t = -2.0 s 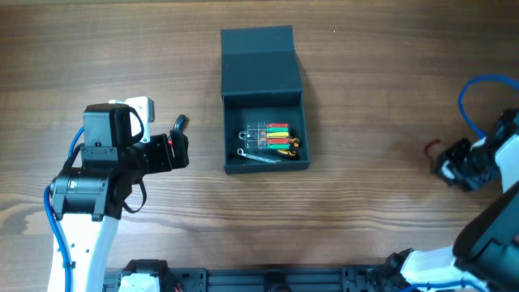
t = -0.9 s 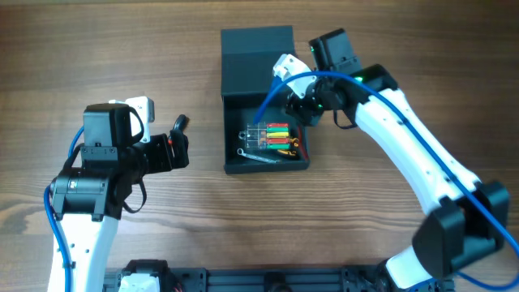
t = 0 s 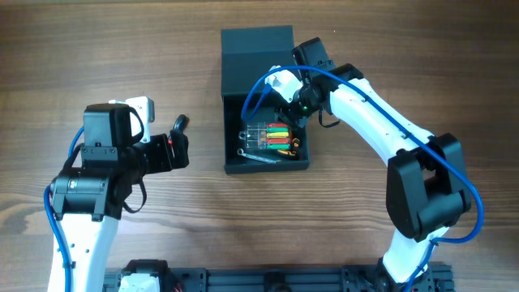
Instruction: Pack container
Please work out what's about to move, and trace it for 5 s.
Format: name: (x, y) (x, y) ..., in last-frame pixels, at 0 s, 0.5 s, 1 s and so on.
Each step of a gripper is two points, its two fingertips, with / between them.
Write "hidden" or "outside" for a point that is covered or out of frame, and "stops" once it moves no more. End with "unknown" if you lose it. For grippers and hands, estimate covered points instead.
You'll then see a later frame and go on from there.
robot's left gripper: (144, 146)/(186, 141) (144, 147)/(186, 142) (125, 123)/(175, 122) (145, 99)/(185, 106) (157, 113)/(192, 124) (160, 128)/(192, 139) (161, 129)/(191, 139) (170, 132)/(182, 136) (176, 134)/(178, 134) (187, 105)/(189, 106) (276, 104)/(278, 111)
robot's right gripper: (278, 120)/(289, 104) (271, 125)/(293, 99) (302, 69)/(343, 50) (422, 60)/(467, 79) (422, 79)/(462, 101) stops

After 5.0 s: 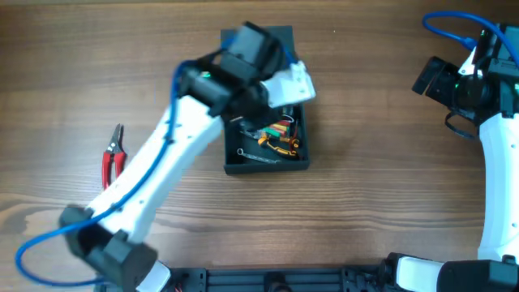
robot's left gripper: (273, 101)/(275, 107) (275, 116)/(275, 118) (268, 106)/(270, 116) (264, 98)/(272, 125) (139, 62)/(188, 77) (84, 128)/(130, 112) (114, 186)/(153, 166) (104, 174)/(142, 157) (109, 168)/(148, 158) (115, 167)/(152, 159) (118, 170)/(154, 162)

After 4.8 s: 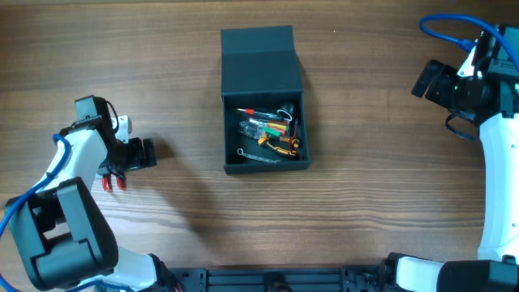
red-handled snips: (114, 159) (114, 159) (116, 159) (118, 158) (123, 155) (128, 152) (145, 124) (161, 97) (240, 114) (267, 134) (265, 145)
robot's left gripper: (117, 169)/(154, 161) (118, 171)/(154, 164) (123, 170)/(149, 164) (127, 169)/(146, 165) (130, 168)/(142, 166) (136, 167)/(137, 167) (137, 169)/(138, 169) (173, 109)/(175, 110) (250, 120)/(251, 121) (245, 151)/(245, 151) (251, 144)/(251, 145)
robot's right gripper: (421, 82)/(463, 102) (420, 83)/(463, 103) (420, 84)/(462, 105) (419, 89)/(462, 108) (418, 92)/(461, 110) stops

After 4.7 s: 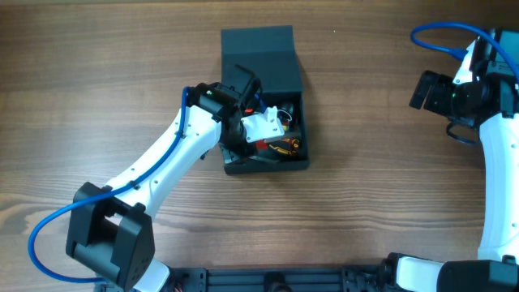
robot's left gripper: (246, 150)/(246, 151) (250, 148)/(251, 148) (244, 132)/(255, 167) (232, 93)/(261, 124) (192, 78)/(201, 79) (208, 85)/(208, 85) (215, 59)/(215, 59) (216, 87)/(216, 87) (218, 94)/(218, 94) (231, 88)/(231, 88) (231, 84)/(231, 84)
robot's right gripper: (417, 94)/(461, 111) (417, 94)/(461, 111) (417, 95)/(461, 112) (419, 89)/(425, 91) (366, 82)/(367, 82) (334, 87)/(334, 87) (320, 73)/(320, 73) (324, 83)/(324, 83) (321, 82)/(321, 82) (304, 89)/(305, 89) (297, 86)/(297, 86)

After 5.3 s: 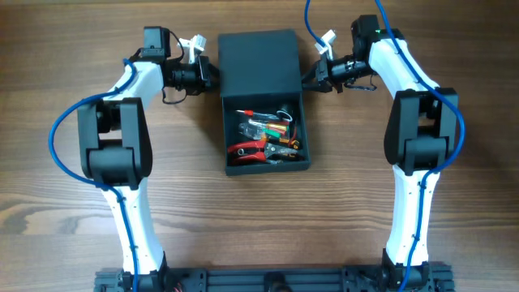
dark green box with hinged lid: (263, 102) (263, 95) (265, 113) (268, 131) stops
robot's left gripper: (231, 78)/(231, 78) (229, 69)/(229, 69) (237, 67)/(237, 67) (240, 55)/(240, 55) (237, 87)/(237, 87) (213, 100)/(213, 100) (228, 94)/(228, 94) (237, 105)/(237, 105) (241, 106)/(241, 106) (235, 102)/(259, 111) (150, 76)/(191, 78)
robot's right gripper: (296, 84)/(296, 84) (296, 84)/(296, 84) (304, 72)/(304, 72) (308, 64)/(308, 64) (355, 54)/(355, 54) (428, 69)/(428, 69) (335, 128)/(336, 128) (296, 144)/(297, 144) (295, 142)/(296, 142) (288, 135)/(306, 133) (360, 54)/(404, 59)

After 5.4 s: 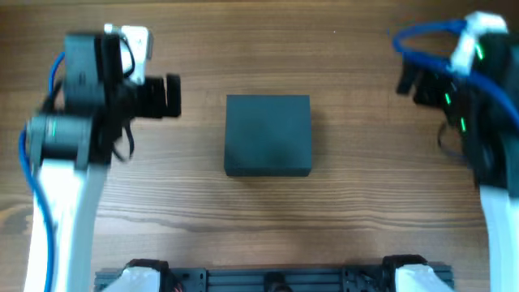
robot's left gripper: (128, 81)/(179, 86) (143, 134)/(189, 139) (147, 147)/(190, 150) (148, 151)/(191, 153) (148, 151)/(191, 153) (148, 151)/(191, 153) (148, 151)/(191, 153) (148, 151)/(191, 153) (148, 151)/(191, 153) (148, 151)/(191, 153) (138, 170)/(184, 172)
robot's right gripper: (407, 61)/(460, 72) (375, 147)/(417, 155) (377, 149)/(420, 156) (387, 150)/(431, 158) (385, 153)/(430, 161) (392, 159)/(442, 161) (379, 148)/(427, 146) (371, 154)/(415, 153) stops

